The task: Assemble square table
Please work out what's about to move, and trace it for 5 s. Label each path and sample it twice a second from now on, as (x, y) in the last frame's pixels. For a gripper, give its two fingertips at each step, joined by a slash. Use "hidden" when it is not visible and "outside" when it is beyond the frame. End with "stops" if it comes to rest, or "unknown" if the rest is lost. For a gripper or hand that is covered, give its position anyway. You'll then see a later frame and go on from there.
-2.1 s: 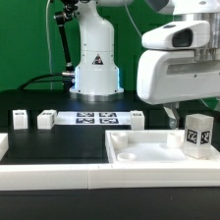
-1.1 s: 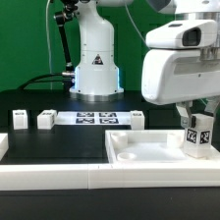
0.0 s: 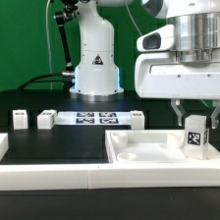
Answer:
gripper: (190, 125)/(208, 127) (193, 125)/(208, 127) (186, 124)/(215, 129) (181, 125)/outside (181, 126)/outside (183, 128)/(218, 122) (185, 129)/(209, 123) (190, 127)/(205, 125) (188, 127)/(207, 126) (190, 125)/(208, 127) (190, 125)/(207, 128)

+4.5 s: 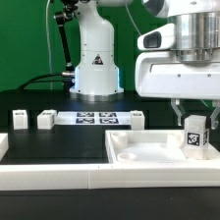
white table leg: (196, 138) (196, 138) (198, 138) (198, 138) (198, 138) (197, 138) (198, 138) (195, 138) (192, 138) (187, 137) (189, 137)
white square tabletop: (161, 151) (161, 151) (161, 151) (161, 151) (161, 151) (161, 151) (161, 151) (160, 151) (158, 150) (155, 149) (156, 149)
gripper: (190, 125)/(208, 127) (190, 125)/(207, 128) (179, 124)/outside (178, 125)/outside (183, 127)/(217, 123) (190, 127)/(207, 124) (191, 126)/(207, 125) (189, 126)/(209, 126) (183, 125)/(202, 127) (173, 124)/(206, 129) (171, 110)/(213, 113)

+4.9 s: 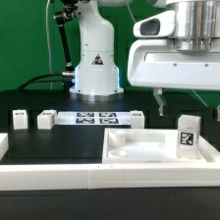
gripper: (170, 114)/(212, 117) (172, 106)/(213, 108) (173, 110)/(214, 112) (167, 111)/(206, 111) (150, 112)/(185, 111) (138, 112)/(170, 111) (128, 115)/(158, 114) (126, 115)/(155, 114) (125, 115)/(154, 114) (126, 113)/(154, 112) (126, 113)/(154, 112)

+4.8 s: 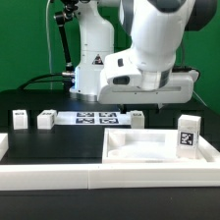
white table leg: (137, 120) hidden hidden hidden hidden hidden hidden (127, 107) (124, 99) (120, 99) (117, 101)
gripper: (126, 113)/(154, 112) (124, 115)/(152, 114) (123, 120)/(151, 120) (122, 124)/(150, 123) (130, 124)/(142, 123) (128, 120)/(140, 119) (122, 105)/(135, 105) (119, 106)/(132, 106) (115, 86)/(130, 85) (111, 89)/(126, 88) (104, 88)/(120, 88)

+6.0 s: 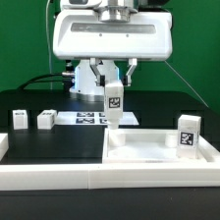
white table leg: (114, 103) (115, 107) (115, 112) (117, 115) (117, 120) (118, 124) (120, 128) (122, 132) (121, 134) stops
gripper: (104, 86)/(121, 86) (105, 86)/(122, 87) (104, 94)/(122, 95) (106, 95)/(125, 96) (107, 100)/(125, 101) (108, 104)/(126, 105) (110, 109)/(129, 110) (113, 113)/(131, 114) (112, 114)/(130, 116) (101, 113)/(140, 117) (98, 106)/(138, 110)

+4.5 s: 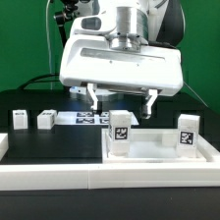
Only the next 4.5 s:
white table leg: (188, 136) (188, 136) (188, 136) (188, 136) (188, 136) (188, 136) (188, 136) (189, 136) (191, 135) (193, 134)
white table leg: (120, 134) (120, 134) (120, 134) (120, 134) (120, 134) (120, 134) (119, 134) (121, 135) (124, 135) (128, 135)
gripper: (101, 113)/(140, 117) (98, 106)/(138, 110) (102, 113)/(142, 114) (106, 114)/(146, 112) (103, 117)/(143, 115) (100, 119)/(132, 118) (108, 119)/(126, 118) (110, 119)/(128, 120) (120, 119)/(133, 121) (126, 119)/(132, 122)

